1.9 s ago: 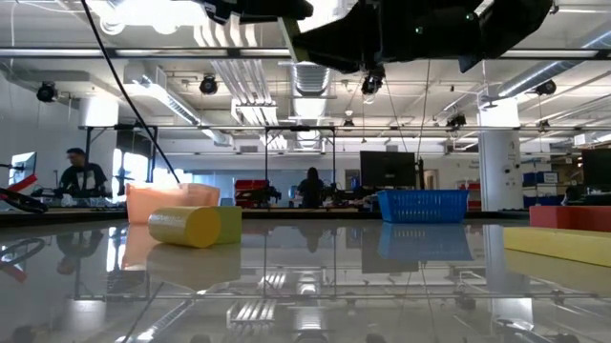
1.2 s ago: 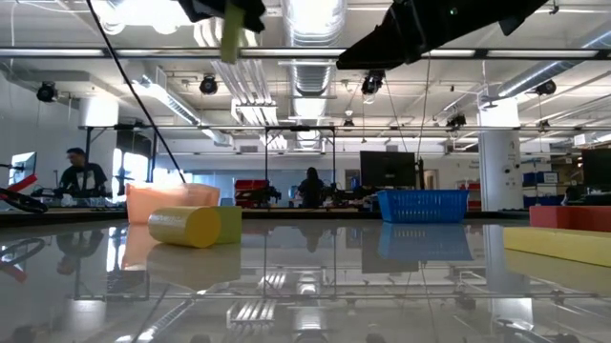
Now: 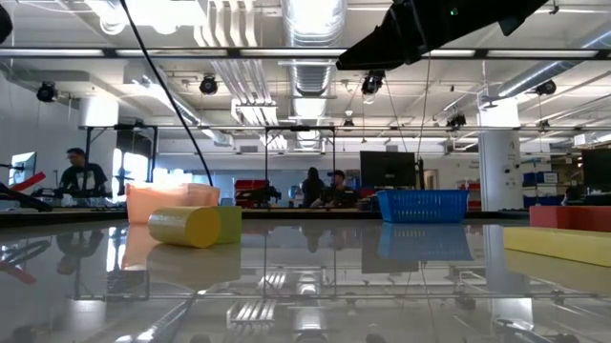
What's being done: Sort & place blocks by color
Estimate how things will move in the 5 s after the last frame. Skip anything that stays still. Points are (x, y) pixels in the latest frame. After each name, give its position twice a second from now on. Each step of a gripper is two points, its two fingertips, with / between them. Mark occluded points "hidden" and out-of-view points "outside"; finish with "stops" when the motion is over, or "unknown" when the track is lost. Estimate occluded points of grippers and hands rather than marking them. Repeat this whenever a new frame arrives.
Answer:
robot's left gripper: outside outside outside outside (110, 38)/(104, 36) outside outside outside stops
robot's right gripper: (341, 59)/(338, 64) (341, 59)/(338, 64) (341, 59)/(338, 64) (341, 59)/(338, 64) (341, 60)/(339, 65) (341, 58)/(343, 73) (455, 143)/(472, 147) (521, 183)/(543, 178) (540, 220)/(556, 207) (521, 222)/(535, 211) (524, 219)/(528, 216)

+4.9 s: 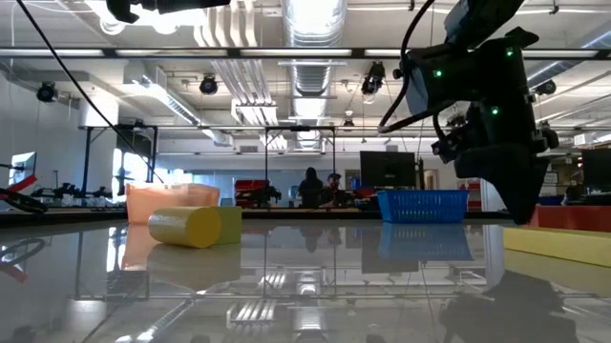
red cube: (554, 218) (554, 218) (555, 218) (535, 206) (434, 148) (332, 89) (295, 13) (295, 14) (296, 30) stops
robot's left gripper: outside outside outside (229, 0)/(229, 0) (229, 0)/(229, 0) (233, 11)/(233, 11) (243, 0)/outside outside outside/(285, 19) outside/(288, 17) (290, 6)/(291, 22)
robot's right gripper: (524, 221)/(528, 217) (533, 212)/(530, 206) (569, 200)/(545, 198) (576, 225)/(546, 218) (531, 220)/(520, 217) (331, 116)/(331, 116) (292, 11)/(293, 14) (292, 10)/(293, 14) (293, 26)/(295, 40) (294, 17)/(294, 33) (290, 18)/(290, 34)

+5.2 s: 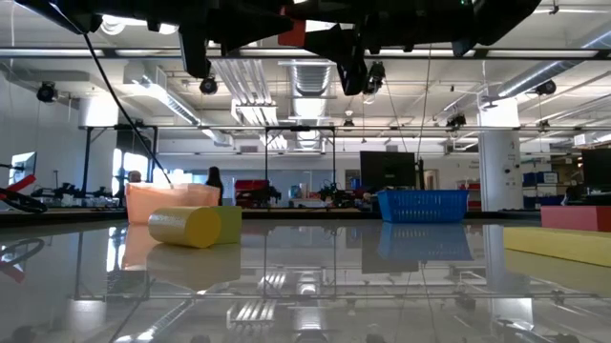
red cube: (292, 32) (267, 62) (241, 92) (207, 126) (170, 162) (172, 185) hidden hidden hidden hidden hidden
robot's left gripper: (290, 11)/(290, 23) (289, 15)/(289, 26) (262, 68)/(264, 75) (211, 119)/(210, 122) (174, 164)/(168, 165) (181, 183)/(175, 184) (188, 186)/(181, 188) (199, 159)/(196, 161) (264, 83)/(264, 78) (253, 59)/(251, 51) (252, 57)/(249, 50)
robot's right gripper: (289, 19)/(289, 35) (289, 17)/(290, 48) (326, 39)/(334, 62) (343, 58)/(354, 71) (344, 58)/(353, 69) (344, 59)/(353, 69) (344, 59)/(352, 69) (347, 68)/(356, 77) (359, 93)/(370, 104) (365, 117)/(378, 136) (442, 139)/(463, 147)

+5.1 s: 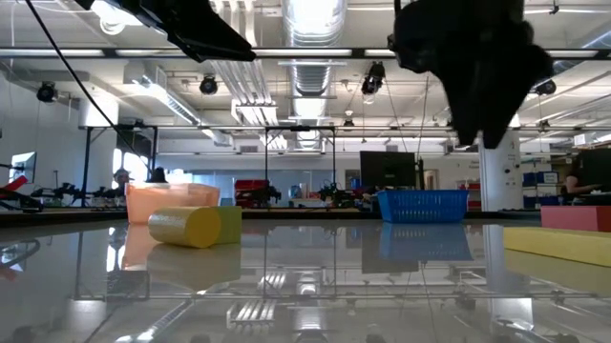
long yellow block: (565, 246) (565, 246) (565, 246) (565, 246) (567, 246) (559, 245) (462, 157) (419, 146) (420, 157) (416, 166) (417, 180)
robot's left gripper: (252, 58)/(249, 51) (249, 63)/(245, 57) (246, 68)/(242, 62) (246, 69)/(242, 63) stops
robot's right gripper: (467, 144)/(488, 148) (504, 170)/(542, 169) (510, 206)/(551, 201) (513, 212)/(555, 206) (526, 254)/(568, 244) (529, 256)/(543, 252) (438, 161)/(447, 161) (409, 147)/(412, 146) (417, 157)/(415, 156) (413, 163)/(410, 162) (417, 183)/(414, 183)

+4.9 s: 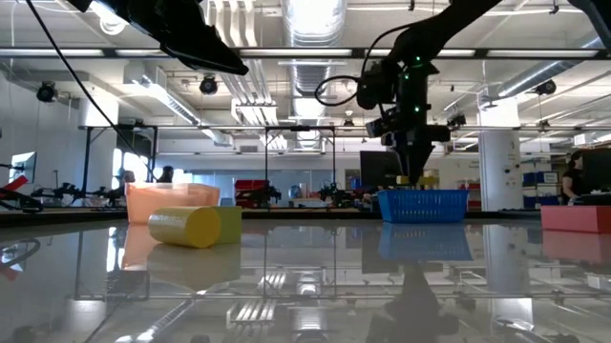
robot's right gripper: (414, 178)/(411, 177) (417, 199)/(413, 198) (419, 203)/(414, 201) (415, 195)/(411, 193) (402, 164)/(402, 163) (410, 153)/(415, 153) (406, 144)/(421, 143) (428, 160)/(445, 147) (518, 212)/(532, 189) (549, 214)/(563, 191) (555, 213)/(579, 199)

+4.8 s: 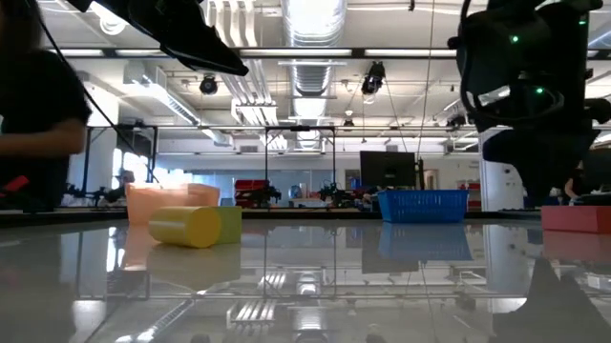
red rectangular block: (580, 218) (578, 219) (524, 206) hidden hidden hidden hidden hidden hidden (315, 9) (314, 21)
robot's left gripper: (244, 73)/(240, 67) (244, 73)/(240, 67) (244, 72)/(240, 66) (253, 58)/(250, 48) (262, 23)/(261, 7) (289, 26)/(287, 0) (323, 16)/outside (330, 3)/outside outside (329, 13)/outside (277, 104)/(283, 99)
robot's right gripper: (544, 204)/(564, 187) (553, 228)/(577, 221) (513, 210)/(523, 210) (364, 87)/(368, 94) outside outside outside outside outside outside outside/(339, 9)

